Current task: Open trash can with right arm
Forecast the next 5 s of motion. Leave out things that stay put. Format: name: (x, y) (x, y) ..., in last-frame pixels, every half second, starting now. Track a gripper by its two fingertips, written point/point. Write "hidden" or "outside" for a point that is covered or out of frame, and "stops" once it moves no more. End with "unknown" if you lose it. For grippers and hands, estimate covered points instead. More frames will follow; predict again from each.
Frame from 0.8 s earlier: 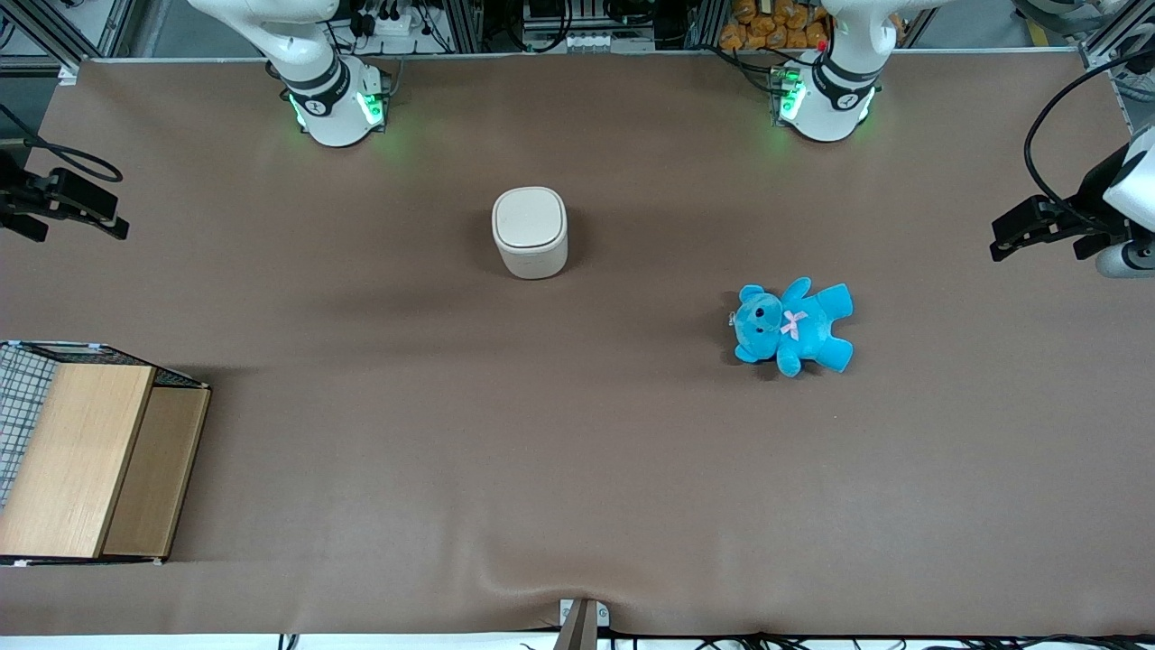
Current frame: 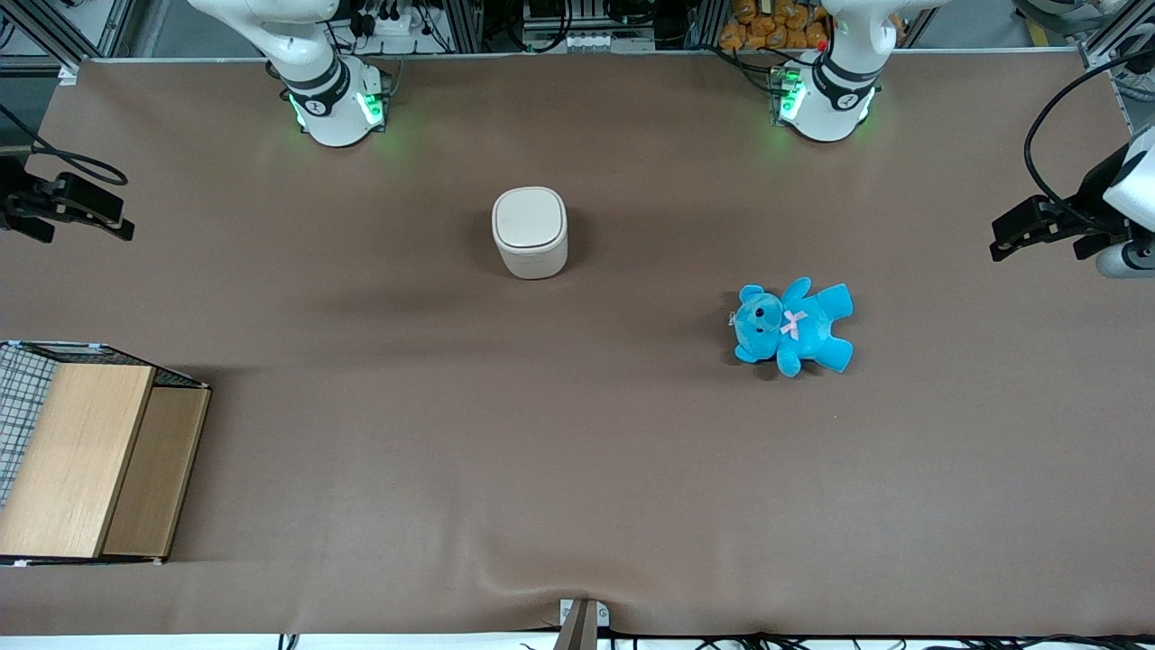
gripper: (55, 237)/(129, 235) (94, 235)/(166, 233) (169, 229)/(236, 229) (266, 223)/(330, 224) (364, 224)/(390, 225) (435, 222)/(435, 222) (480, 223)/(480, 223) (498, 214)/(498, 214) (503, 215)/(503, 215) stops

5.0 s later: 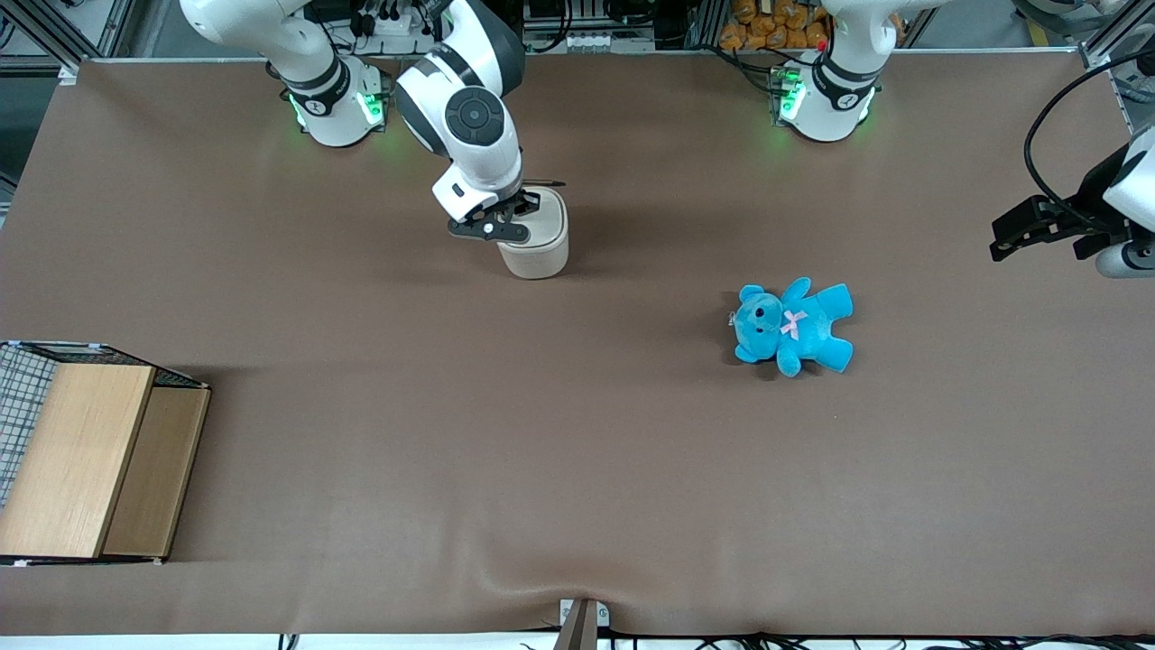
gripper: (507, 215)/(508, 215) (507, 208)/(508, 208) (509, 194)/(518, 195) (474, 190)/(517, 200) (388, 212)/(444, 235) (281, 240)/(339, 258) (171, 252)/(231, 263) (122, 234)/(189, 242) (99, 195)/(168, 203) (96, 202)/(165, 210) (86, 213)/(156, 220)

